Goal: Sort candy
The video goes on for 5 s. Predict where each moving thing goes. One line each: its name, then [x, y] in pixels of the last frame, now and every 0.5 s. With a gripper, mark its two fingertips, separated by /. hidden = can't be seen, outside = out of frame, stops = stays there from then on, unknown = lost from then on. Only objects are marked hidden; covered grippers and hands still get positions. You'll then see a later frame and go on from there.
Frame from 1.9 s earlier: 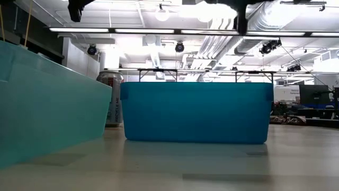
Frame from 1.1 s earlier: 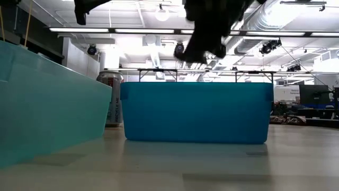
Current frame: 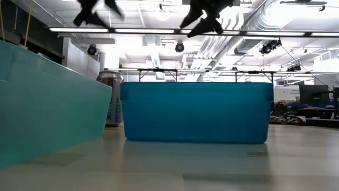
dark wrapped candy: hidden hidden hidden hidden hidden hidden [153, 11] [177, 46] [201, 81] hidden hidden
robot's left gripper: [113, 31]/[124, 21] [88, 86]/[103, 85] [93, 109]/[108, 108] [96, 119]/[110, 117] [103, 118]/[103, 117] [116, 89]/[116, 89] [139, 28]/[139, 28] [167, 41]/[167, 41] [182, 85]/[183, 83] [170, 55]/[174, 47] [138, 32]/[142, 20]
robot's right gripper: [181, 29]/[188, 37] [189, 41]/[195, 47] [196, 48]/[201, 53] [198, 50]/[203, 55] [203, 53]/[208, 58] [203, 53]/[208, 57] [207, 31]/[212, 38] [208, 18]/[214, 27] [210, 20]/[216, 28] [218, 29]/[226, 35] [261, 79]/[273, 78]

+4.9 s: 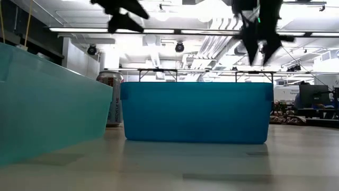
brown wrapped candy bar: [293, 120] [293, 120] [293, 120] [286, 103] [252, 52] [218, 12] hidden hidden hidden hidden hidden
robot's left gripper: [144, 31]/[148, 20] [125, 40]/[129, 26] [133, 29]/[138, 15] [133, 29]/[139, 15] [133, 28]/[139, 14] [133, 28]/[139, 15] [160, 1]/outside outside outside outside outside
robot's right gripper: [252, 67]/[264, 67] [285, 104]/[300, 101] [289, 121]/[301, 115] [291, 114]/[292, 114] [245, 57]/[245, 57] [216, 12]/[216, 12] outside outside outside outside outside

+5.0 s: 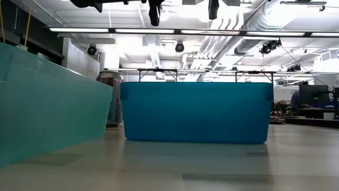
robot's left gripper: outside [153, 8]/[153, 8] outside outside [105, 16]/outside [113, 21]/[116, 9] [115, 25]/[119, 13] stops
robot's right gripper: outside outside outside outside [219, 20]/[227, 30] [255, 78]/[266, 77] [264, 109]/[272, 109] [271, 119]/[276, 116] [270, 122]/[275, 120] [281, 124]/[284, 122] [276, 118]/[280, 117]

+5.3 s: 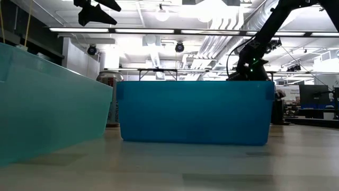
brown candy packet: [280, 123] [279, 123] hidden [201, 38] hidden hidden [210, 55] [212, 69] hidden hidden hidden
robot's left gripper: [117, 24]/[120, 12] [117, 24]/[121, 12] [118, 2]/outside [118, 0]/outside outside [121, 5]/outside [123, 18]/outside [123, 21]/[124, 4] [114, 35]/[121, 26] [67, 85]/[81, 87] [53, 108]/[68, 111]
robot's right gripper: [277, 124]/[281, 122] [278, 123]/[279, 123] [267, 100]/[267, 100] [211, 49]/[211, 49] outside [202, 6]/[202, 6] [207, 58]/[207, 59] [208, 67]/[213, 77] [181, 23]/[187, 38] [183, 30]/[190, 43] [184, 32]/[191, 44]

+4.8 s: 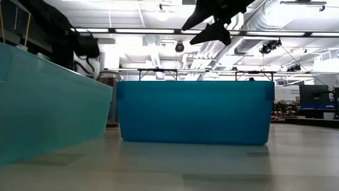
robot's left gripper: [60, 98]/[75, 100] [51, 115]/[65, 118] [60, 113]/[61, 113] [92, 90]/[92, 90] [107, 14]/[107, 14] outside outside outside outside outside outside
robot's right gripper: [183, 31]/[190, 44] [185, 34]/[192, 46] [186, 35]/[192, 46] [185, 34]/[192, 45] [184, 34]/[192, 46] [184, 33]/[192, 45] [185, 35]/[194, 47] [190, 41]/[198, 52] stops

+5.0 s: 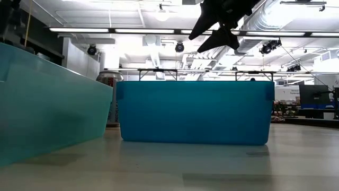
robot's left gripper: outside [76, 25]/[69, 11] [106, 25]/[109, 16] [119, 41]/[123, 32] [122, 37]/[126, 26] [121, 38]/[126, 27] [120, 39]/[125, 29] [120, 39]/[125, 29] [130, 19]/[130, 5] outside outside
robot's right gripper: [190, 40]/[198, 52] [189, 38]/[195, 49] [187, 39]/[194, 49] [188, 44]/[197, 54] [234, 75]/[245, 78] [240, 112]/[252, 112] [248, 115]/[249, 115] [222, 66]/[222, 66] [183, 22]/[183, 22] outside outside

